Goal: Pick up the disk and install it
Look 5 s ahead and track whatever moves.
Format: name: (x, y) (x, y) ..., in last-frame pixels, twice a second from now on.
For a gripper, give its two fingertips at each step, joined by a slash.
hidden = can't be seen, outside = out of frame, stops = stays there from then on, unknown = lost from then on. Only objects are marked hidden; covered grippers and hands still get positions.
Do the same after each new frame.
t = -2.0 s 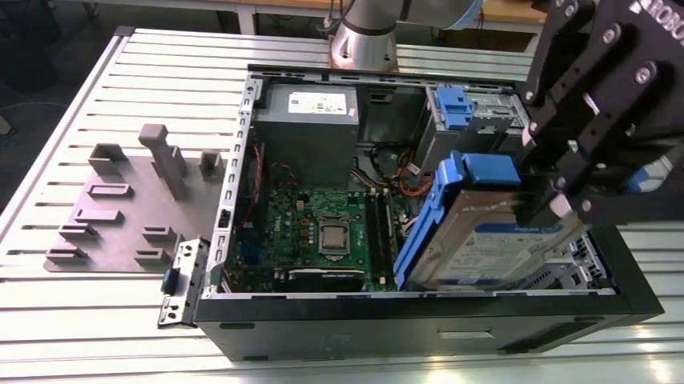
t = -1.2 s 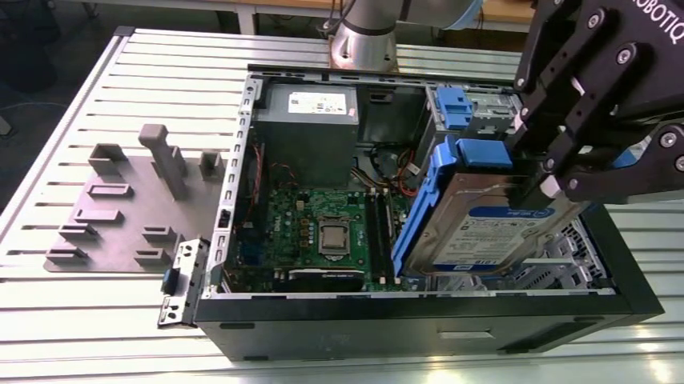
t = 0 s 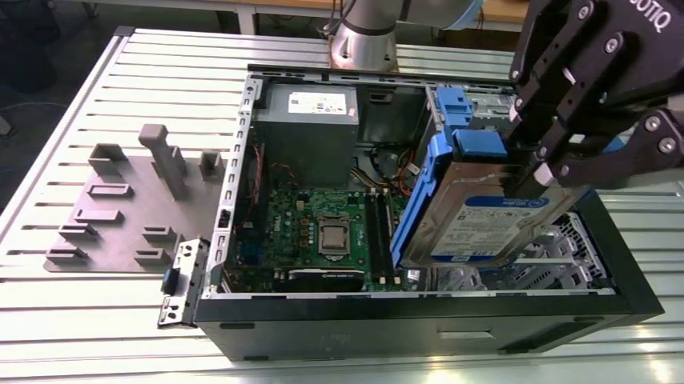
hard disk in blue caddy: (486, 205) (489, 203) (492, 201) (498, 200) (507, 198) (515, 197) (524, 195) (537, 194) (551, 194) (562, 194) (568, 194)
black Robotiq gripper: (501, 173)/(514, 192) (504, 171)/(517, 190) (508, 169)/(520, 188) (515, 168)/(528, 187) (525, 166)/(538, 185) (535, 164)/(548, 183) (545, 162)/(558, 182) (560, 161)/(573, 180) (576, 161)/(589, 180) (588, 162)/(600, 180) (594, 162)/(607, 181)

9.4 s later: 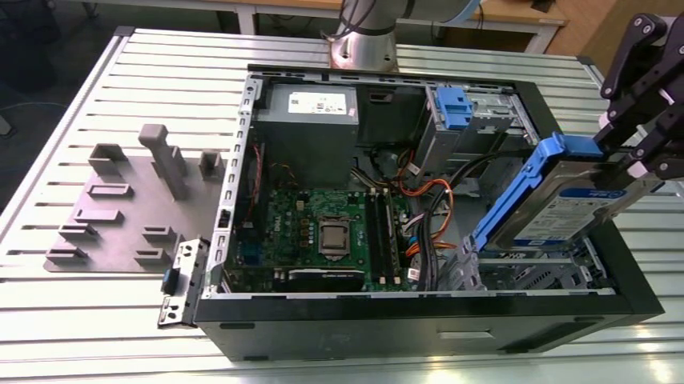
hard disk in blue caddy: (564, 199) (564, 199) (564, 199) (564, 200) (560, 203) (556, 206) (551, 210) (545, 216) (540, 221) (538, 224) (536, 226)
black Robotiq gripper: (589, 170)/(602, 187) (588, 170)/(601, 187) (588, 170)/(601, 187) (587, 170)/(600, 187) (583, 174)/(596, 191) (579, 178)/(592, 195) (573, 183)/(586, 200) (567, 188)/(579, 206) (562, 194)/(573, 211) (559, 196)/(571, 213) (557, 199)/(568, 215)

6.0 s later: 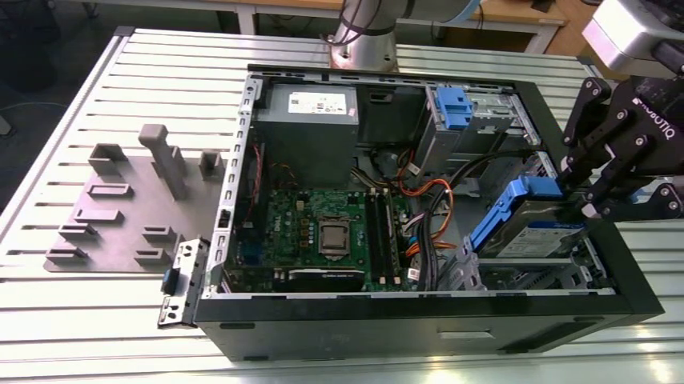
hard disk in blue caddy: (531, 230) (529, 233) (526, 235) (524, 237) (521, 240) (513, 249) (505, 260) (496, 271) stops
black Robotiq gripper: (552, 204)/(563, 220) (549, 206)/(560, 222) (546, 209)/(558, 225) (543, 211)/(555, 227) (540, 214)/(552, 230) (537, 213)/(552, 231) (533, 210)/(552, 232) (529, 208)/(553, 234) (528, 209)/(549, 237) stops

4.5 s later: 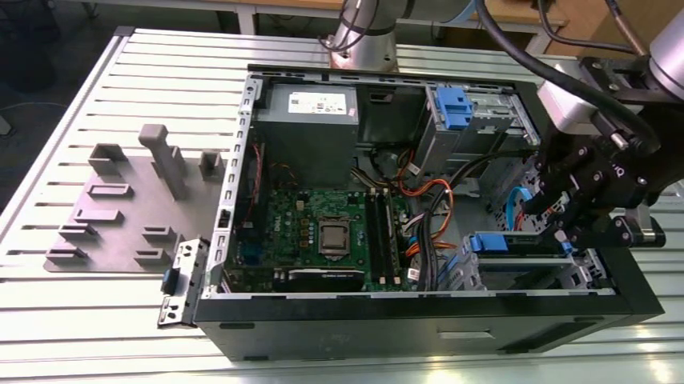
black Robotiq gripper: (529, 210)/(546, 241) (528, 210)/(546, 241) (528, 210)/(546, 241) (528, 210)/(546, 241) (528, 210)/(546, 241) (529, 210)/(546, 241) (528, 206)/(544, 236) (527, 202)/(542, 232) (527, 198)/(540, 227) (526, 196)/(538, 223) (526, 200)/(537, 221)

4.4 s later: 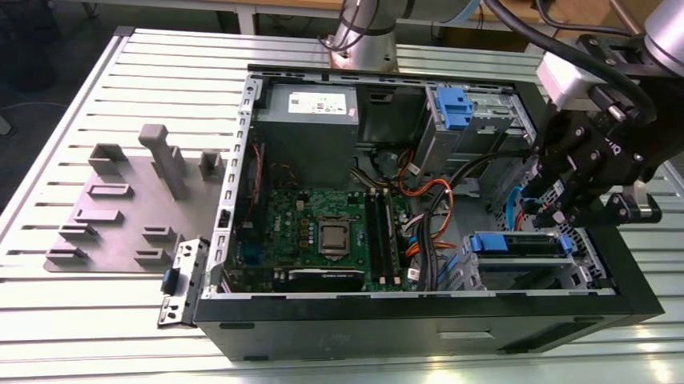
black Robotiq gripper: (526, 195)/(539, 223) (526, 199)/(537, 222) (526, 203)/(535, 220) (527, 207)/(533, 219) (527, 210)/(532, 218) (527, 213)/(532, 220) (528, 216)/(532, 222) (527, 220)/(531, 226) (525, 224)/(529, 231) stops

